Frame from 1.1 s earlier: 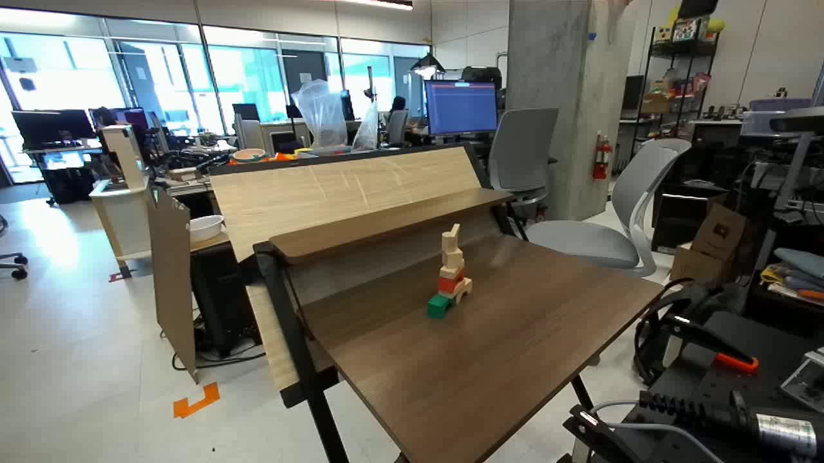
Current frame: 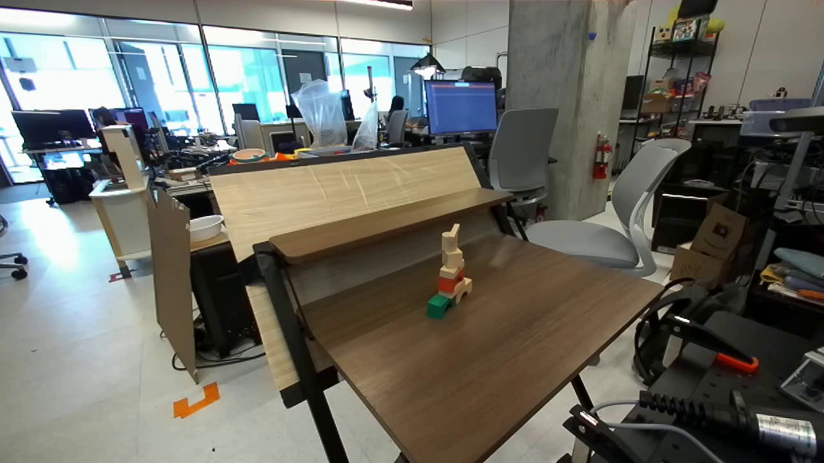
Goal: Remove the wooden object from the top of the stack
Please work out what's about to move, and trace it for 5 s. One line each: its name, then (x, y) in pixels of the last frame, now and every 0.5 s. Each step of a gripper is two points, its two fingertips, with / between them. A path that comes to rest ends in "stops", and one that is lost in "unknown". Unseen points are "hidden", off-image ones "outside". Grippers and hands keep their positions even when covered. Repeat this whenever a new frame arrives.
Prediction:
T-shaped wooden block: (451, 238) (451, 238) (451, 238) (451, 238) (451, 238) (451, 238) (451, 238) (448, 234) (445, 228) (452, 218) (467, 217)
gripper: (692, 14)/outside (641, 72)/(553, 47) (568, 158)/(496, 145) (537, 184)/(482, 174) (506, 208)/(460, 198) (486, 222)/(442, 212) (476, 236)/(440, 229) (460, 240)/(449, 237) (454, 230)/(442, 227) (459, 219)/(448, 217) (483, 218)/(473, 215)

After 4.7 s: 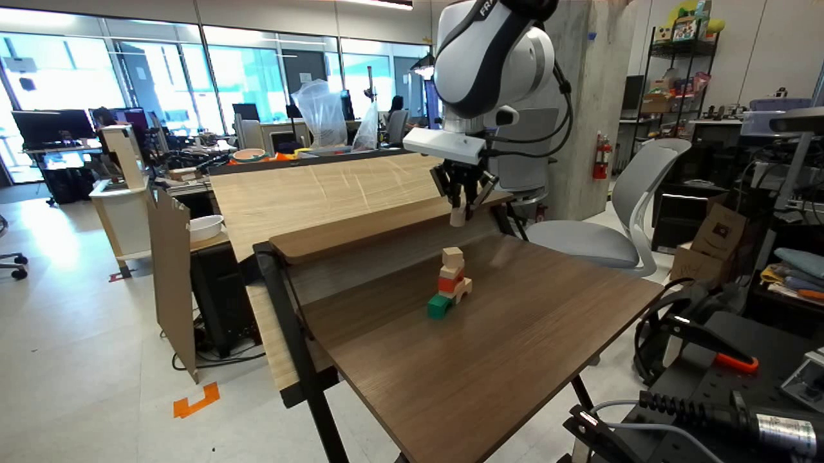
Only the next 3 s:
T-shaped wooden block: (458, 213) (475, 220) (489, 234) (493, 254) (492, 266) stops
gripper: (469, 217)/(458, 214) (490, 220)/(481, 217) (498, 237)/(492, 232) (508, 259)/(504, 254) (502, 271)/(500, 266) (503, 276)/(500, 268) (484, 253)/(481, 235)

